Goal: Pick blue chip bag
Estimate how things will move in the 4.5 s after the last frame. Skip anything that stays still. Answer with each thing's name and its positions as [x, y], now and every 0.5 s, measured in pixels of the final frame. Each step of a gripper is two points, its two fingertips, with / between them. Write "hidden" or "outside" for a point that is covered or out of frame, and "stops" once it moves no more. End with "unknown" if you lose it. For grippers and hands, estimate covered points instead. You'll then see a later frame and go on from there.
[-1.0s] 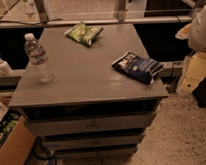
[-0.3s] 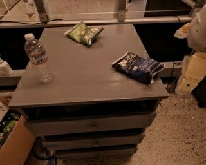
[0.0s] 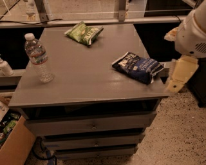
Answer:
blue chip bag: [137, 68] [137, 68] [137, 68] [137, 68] [137, 68] [136, 68] [134, 67] [129, 68] [117, 72] [103, 64]
robot gripper: [171, 93]/[165, 38] [150, 90]/[149, 42] [141, 88]/[143, 44] [136, 86]/[140, 47] [132, 84]/[136, 51] [130, 79]/[132, 55] [127, 74]/[128, 59] [122, 71]/[122, 62] [111, 72]/[112, 63] [97, 63]/[99, 54]

